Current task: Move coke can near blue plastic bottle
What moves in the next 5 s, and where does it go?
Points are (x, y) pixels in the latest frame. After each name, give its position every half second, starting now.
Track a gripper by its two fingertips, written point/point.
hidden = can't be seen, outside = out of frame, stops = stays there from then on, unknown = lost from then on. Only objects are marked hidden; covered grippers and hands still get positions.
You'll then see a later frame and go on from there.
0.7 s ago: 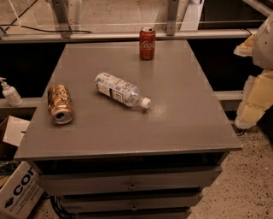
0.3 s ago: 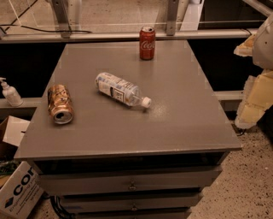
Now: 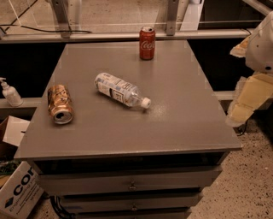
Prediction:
gripper with yellow fingers: (231, 124)/(232, 53) (202, 110)/(217, 52) (186, 101)/(206, 50) (175, 93)/(197, 49) (164, 86)/(189, 48) (152, 74)/(176, 41) (145, 67)/(164, 39) (140, 62)/(154, 38) (138, 59)/(149, 37) (137, 55)/(145, 36) (134, 50)/(143, 35)

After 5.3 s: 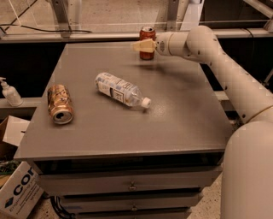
red coke can: (147, 43) (146, 43) (145, 44) (146, 50) (149, 64) (151, 77) (152, 83) (153, 86) (154, 88) stops
gripper with yellow fingers: (133, 46)/(142, 34) (135, 46)/(141, 36) (138, 45)/(141, 38) (139, 52)/(142, 44) (142, 67)/(145, 57) (144, 80)/(147, 69) (145, 87)/(148, 75) (145, 90)/(149, 79) (145, 95)/(150, 82) (146, 101)/(154, 76) (163, 105)/(179, 78)

